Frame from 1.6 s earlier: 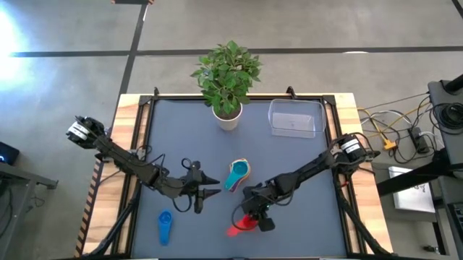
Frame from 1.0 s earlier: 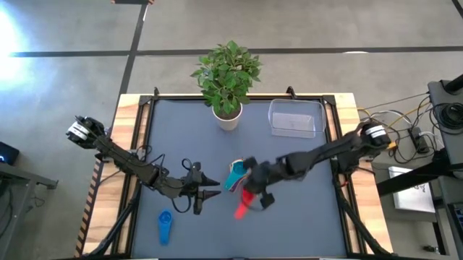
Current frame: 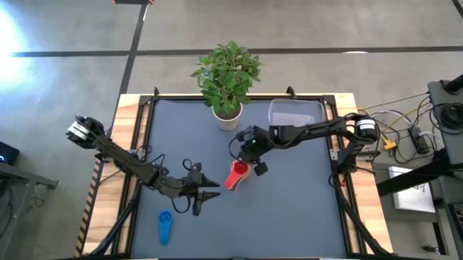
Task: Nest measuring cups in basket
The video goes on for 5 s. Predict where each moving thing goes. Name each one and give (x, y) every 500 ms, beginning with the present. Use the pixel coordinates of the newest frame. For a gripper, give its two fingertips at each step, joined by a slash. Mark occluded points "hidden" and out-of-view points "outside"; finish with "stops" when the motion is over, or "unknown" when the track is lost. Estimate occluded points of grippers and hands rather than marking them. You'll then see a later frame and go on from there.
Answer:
blue measuring cup: (165, 226) (165, 226) (165, 226) (165, 226) (165, 226) (172, 221) (196, 198) (221, 170) (234, 167) (238, 173) (238, 174)
robot's left gripper: (220, 187)/(221, 193) (195, 194)/(197, 198) (172, 203)/(175, 207) (160, 207)/(164, 211) (161, 210)/(164, 213) (168, 214)/(168, 214) (200, 182)/(200, 182) (224, 153)/(224, 153) (239, 159)/(239, 159) (242, 158)/(241, 161) (235, 159)/(235, 165)
robot's right gripper: (238, 161)/(237, 158) (246, 165)/(244, 159) (255, 170)/(253, 164) (255, 169)/(253, 163) (255, 169)/(253, 163) (255, 169)/(253, 164) (255, 168)/(254, 163) (258, 168)/(257, 163) (262, 168)/(260, 164) (263, 168)/(262, 164) (264, 164)/(263, 160)

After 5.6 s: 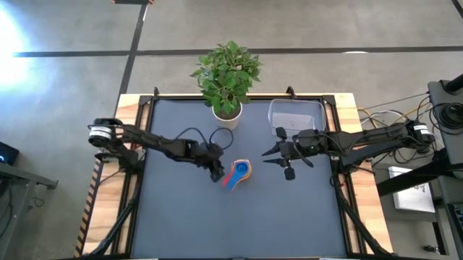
red measuring cup: (237, 172) (240, 173) (254, 173) stops
blue measuring cup: (238, 174) (242, 175) (256, 175) stops
stack of nested measuring cups: (239, 173) (242, 174) (253, 175) stops
robot's left gripper: (221, 163)/(223, 167) (232, 173)/(234, 178) (250, 184)/(252, 189) (238, 170)/(239, 176) (221, 155)/(221, 162) (218, 154)/(218, 161) (220, 155)/(220, 162) (220, 158)/(220, 164) stops
robot's right gripper: (263, 160)/(262, 156) (263, 160)/(263, 156) (263, 160)/(263, 156) (265, 161)/(265, 157) (267, 161)/(267, 157) (262, 173)/(262, 170) (260, 173)/(264, 160) (258, 179)/(267, 166) (258, 184)/(268, 171) (261, 185)/(270, 173) (266, 181)/(268, 176)

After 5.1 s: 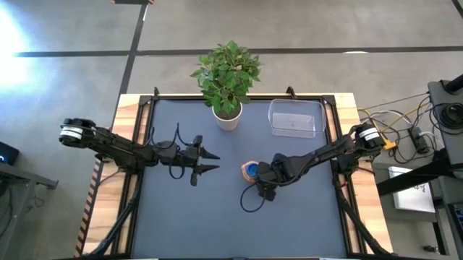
red measuring cup: (257, 173) (265, 155) (273, 137) (285, 120) (292, 112) (294, 116) stops
blue measuring cup: (258, 173) (266, 156) (274, 138) (287, 121) (294, 113) (297, 117) stops
stack of nested measuring cups: (255, 174) (262, 155) (270, 136) (282, 121) (290, 114) (291, 119) stops
robot's left gripper: (220, 159)/(220, 166) (220, 159)/(220, 166) (220, 159)/(220, 165) (220, 158)/(220, 165) (220, 158)/(220, 165) (220, 158)/(220, 165) (220, 158)/(220, 165) (219, 147)/(219, 153) (196, 137)/(196, 141) (188, 142)/(188, 142) (184, 145)/(184, 145)
robot's right gripper: (265, 181)/(268, 176) (268, 175)/(269, 169) (279, 145)/(282, 140) (299, 121)/(301, 116) (301, 118)/(302, 113) (300, 123)/(302, 116) (305, 120)/(310, 110) (285, 110)/(286, 103) (297, 127)/(297, 127) (303, 132)/(303, 132) (296, 140)/(296, 140)

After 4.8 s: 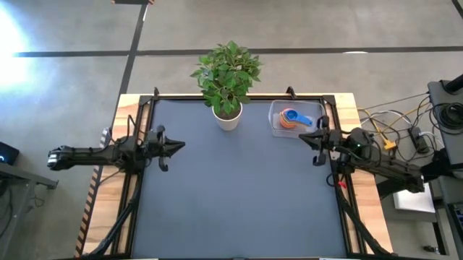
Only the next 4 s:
robot's right gripper: (298, 136)/(298, 136) (294, 144)/(294, 144) stops

